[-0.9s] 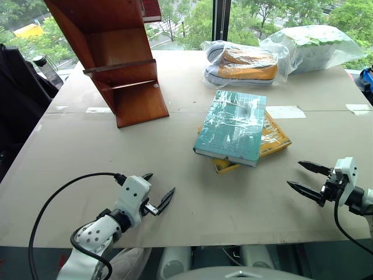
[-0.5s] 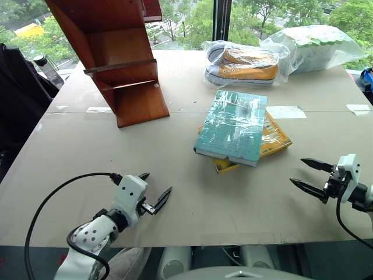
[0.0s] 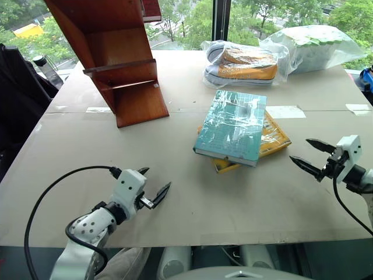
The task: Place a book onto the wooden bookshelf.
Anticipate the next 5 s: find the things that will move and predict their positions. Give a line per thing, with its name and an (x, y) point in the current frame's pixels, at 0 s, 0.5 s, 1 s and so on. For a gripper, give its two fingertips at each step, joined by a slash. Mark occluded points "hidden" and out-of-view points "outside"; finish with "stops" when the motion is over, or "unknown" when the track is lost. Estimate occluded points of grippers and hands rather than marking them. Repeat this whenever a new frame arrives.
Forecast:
teal plastic-wrapped book: (232, 127) (228, 126) (222, 126) (214, 126) (207, 129) (211, 129) (215, 129) (210, 111) (133, 25) (119, 32) (123, 47)
left gripper: (150, 167)/(171, 181) (135, 141)/(154, 162) (130, 139)/(147, 162) (128, 140)/(142, 164) (135, 142)/(147, 164) (177, 139)/(178, 151) (204, 140)/(200, 147) (200, 134)/(196, 142) (126, 35)/(128, 48) (102, 29)/(104, 44) (98, 37)/(102, 56)
right gripper: (305, 139)/(289, 156) (276, 97)/(273, 98) (257, 102)/(255, 104) (238, 108)/(237, 111) (240, 120)/(238, 127) (278, 142)/(271, 163) (296, 155)/(286, 181) (303, 136)/(291, 162) (302, 96)/(290, 120) (302, 67)/(292, 92) (302, 62)/(292, 87)

